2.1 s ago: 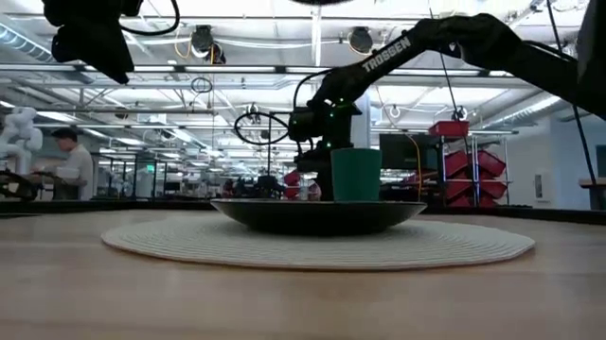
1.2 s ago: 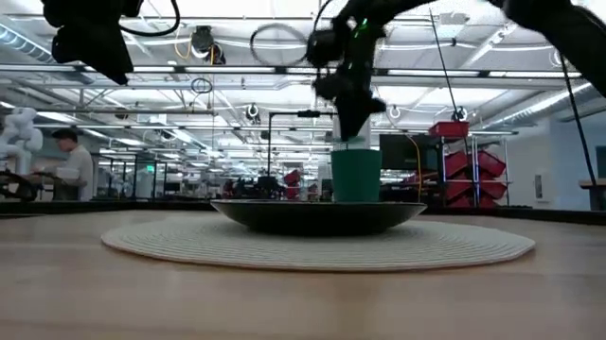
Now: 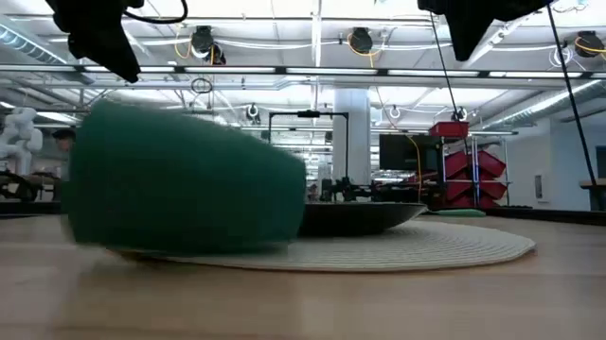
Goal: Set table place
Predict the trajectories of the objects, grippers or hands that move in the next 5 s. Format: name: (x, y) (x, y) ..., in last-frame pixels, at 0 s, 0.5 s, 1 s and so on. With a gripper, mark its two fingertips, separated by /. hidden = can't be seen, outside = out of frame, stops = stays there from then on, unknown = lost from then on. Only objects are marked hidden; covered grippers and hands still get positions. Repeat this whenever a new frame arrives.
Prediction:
green cup: (182, 179) (189, 173) (269, 170) (280, 174) (263, 183) (242, 191) (239, 192) (247, 189) (261, 188) (274, 185) (274, 184)
right gripper: (460, 61)/(465, 61) (453, 85)/(457, 85) outside outside outside outside outside outside outside outside outside

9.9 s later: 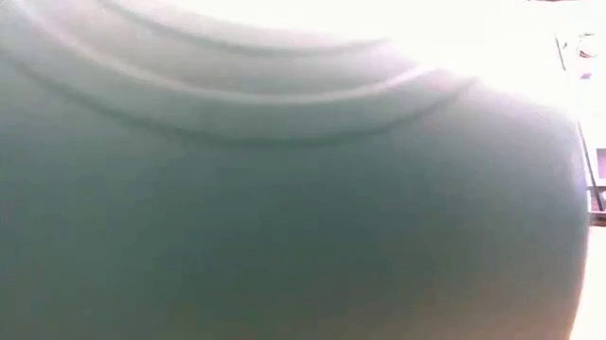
green cup: (270, 184) (234, 130) (199, 76) (223, 90) (248, 104) (273, 118) (255, 149) (245, 165) (245, 178) stops
left gripper: outside outside outside outside outside (259, 102)/(265, 106) (245, 132)/(250, 136) (238, 149)/(244, 153) (236, 162)/(242, 165) (243, 146)/(248, 148) (261, 85)/(265, 85)
right gripper: outside outside outside outside outside (431, 3)/(434, 8) (433, 18)/(436, 28) (459, 28)/(463, 37) (467, 38)/(473, 46) (466, 38)/(472, 46) (476, 35)/(482, 43)

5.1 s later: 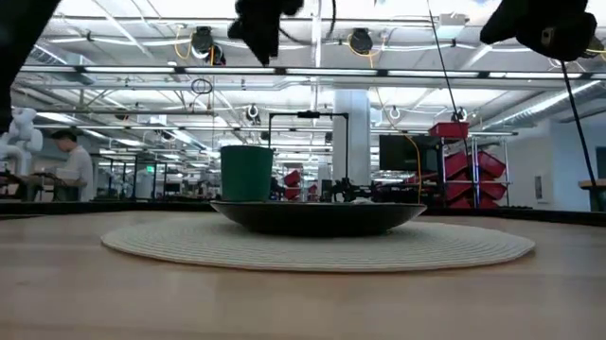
mint green utensil: (358, 202) (358, 202) (358, 202) (345, 201) (332, 200) (328, 200) (339, 202) (339, 202) (339, 202) (334, 202) (333, 201)
left gripper: (263, 65)/(267, 65) outside (161, 41)/(166, 40) (178, 47)/(185, 45) (196, 53)/(204, 51) (206, 57)/(216, 54) (206, 59)/(216, 56) (206, 59)/(216, 56) (206, 59)/(215, 56) (204, 58)/(213, 55) (202, 58)/(210, 55)
right gripper: (480, 36)/(486, 43) (470, 75)/(477, 78) (413, 110)/(419, 114) (394, 144)/(412, 149) (375, 179)/(405, 184) (359, 198)/(393, 204) (347, 193)/(373, 203) (339, 196)/(369, 204) (331, 199)/(365, 205) (320, 198)/(355, 205) (311, 197)/(338, 203)

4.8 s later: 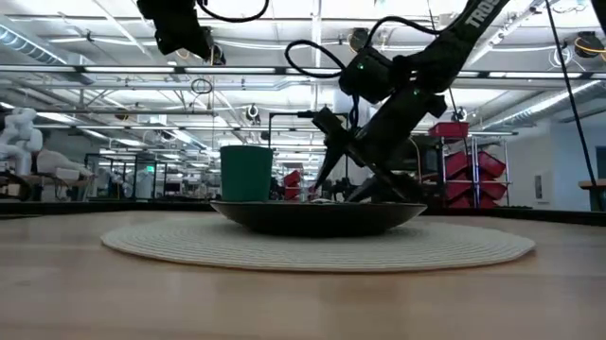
mint green utensil: (327, 202) (343, 199) (348, 140) hidden hidden hidden hidden hidden hidden hidden hidden
right gripper: (311, 194)/(343, 204) (312, 203)/(331, 202) (307, 141)/(313, 141) outside outside outside outside outside outside outside outside

